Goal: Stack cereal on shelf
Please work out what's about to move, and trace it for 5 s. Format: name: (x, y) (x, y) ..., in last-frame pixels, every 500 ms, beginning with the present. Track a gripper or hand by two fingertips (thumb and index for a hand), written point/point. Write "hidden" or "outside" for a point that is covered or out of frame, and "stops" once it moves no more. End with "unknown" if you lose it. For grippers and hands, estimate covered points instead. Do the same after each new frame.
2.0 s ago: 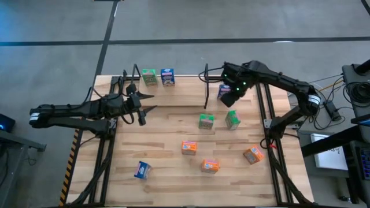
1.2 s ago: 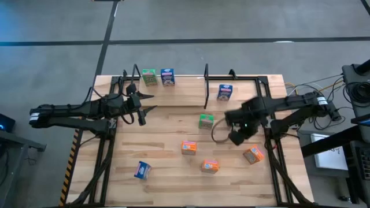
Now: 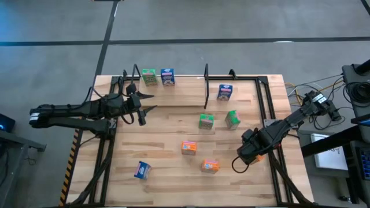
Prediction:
orange cereal box: (253, 155) (253, 155) (253, 155) (234, 149) (205, 128) (191, 103) (187, 89) (186, 84) stops
robot's right gripper: (252, 157)/(260, 150) (253, 156)/(258, 152) (252, 157)/(256, 154) (241, 154)/(244, 152) (211, 131)/(213, 127) (199, 105)/(202, 101) (192, 90)/(194, 85) (191, 84)/(192, 79) (192, 82)/(192, 78) (192, 84)/(192, 78) (188, 86)/(188, 79)

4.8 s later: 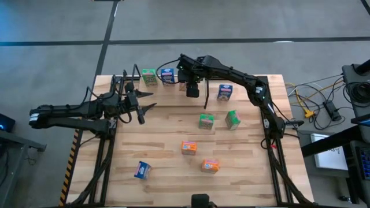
human hand: outside outside outside (206, 206)/(210, 199) (205, 205)/(209, 199) (208, 199)/(213, 193) (210, 194)/(215, 187) (210, 193)/(214, 186) (210, 193)/(214, 186) outside outside
robot's right gripper: (188, 85)/(189, 80) (187, 86)/(188, 78) (186, 85)/(187, 76) (186, 84)/(187, 76) (186, 84)/(186, 79) (189, 79)/(189, 74) (189, 77)/(190, 72) stops

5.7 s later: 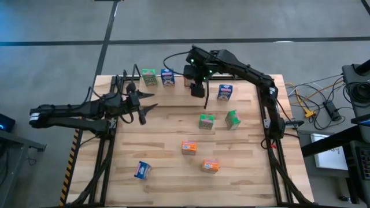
robot's left gripper: (155, 95)/(157, 103) (159, 103)/(161, 111) (158, 117)/(159, 123) (159, 126)/(162, 130) (148, 139)/(155, 141) (137, 160)/(149, 163) (135, 162)/(147, 168) (137, 166)/(148, 171) (137, 166)/(148, 172) (139, 166)/(145, 170) (142, 156)/(147, 161)
robot's right gripper: (189, 88)/(189, 81) (191, 113)/(189, 105) (192, 127)/(189, 119) (197, 119)/(195, 110) (202, 112)/(202, 103) stops

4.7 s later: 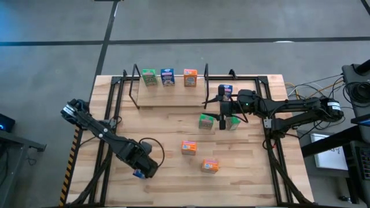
blue cereal box: (142, 169) hidden hidden (167, 91) stops
robot's left gripper: (139, 165)/(145, 169) (142, 145)/(147, 151) (157, 109)/(158, 116) (165, 87)/(164, 94) (166, 87)/(165, 93) (168, 82)/(167, 89) (167, 83)/(167, 90) (168, 82)/(167, 90) (168, 78)/(167, 87) (166, 90)/(166, 94) (167, 100)/(167, 103)

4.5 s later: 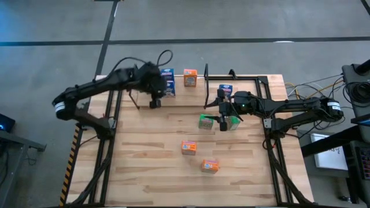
green cereal box: (206, 121) (206, 121) (206, 121) (206, 121) (206, 121) (206, 121) (206, 121) (202, 118) (197, 114) (192, 111) (192, 112)
robot's left gripper: (166, 90)/(166, 94) (167, 100)/(167, 103) (166, 106)/(167, 109) (167, 107)/(168, 110) (168, 106)/(168, 109) (168, 106)/(168, 109) (168, 106)/(168, 109) (169, 104)/(170, 107) (173, 105)/(173, 113) (183, 104)/(184, 115) (189, 107)/(189, 118)
robot's right gripper: (203, 116)/(203, 108) (203, 113)/(203, 105) (206, 120)/(206, 113) (212, 123)/(213, 115) (209, 125)/(211, 115) (207, 125)/(208, 116) (207, 124)/(208, 118) (205, 119)/(206, 113) (198, 114)/(199, 108) (196, 115)/(196, 108) (196, 116)/(196, 110)

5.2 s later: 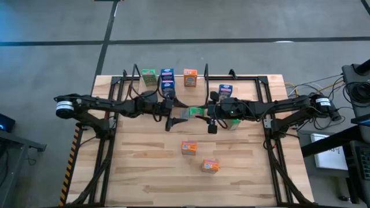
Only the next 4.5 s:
green cereal box: (192, 113) (190, 112) (190, 112) (186, 111) (182, 109) (179, 108) (178, 107) (178, 107) (177, 109) (180, 111)
robot's left gripper: (189, 108)/(188, 120) (189, 108)/(188, 120) (189, 109)/(188, 118) (189, 110)/(188, 117) (182, 107)/(182, 114) (175, 104)/(174, 112) (175, 104)/(174, 111) (175, 104)/(174, 112) (175, 104)/(175, 115) (167, 101)/(167, 115)
robot's right gripper: (195, 116)/(196, 109) (194, 116)/(194, 109) (194, 116)/(194, 109) (194, 117)/(195, 107) (200, 112)/(201, 102) (192, 117)/(192, 106) (183, 118)/(184, 104) (179, 116)/(179, 107) (180, 117)/(180, 109) (186, 118)/(186, 111)

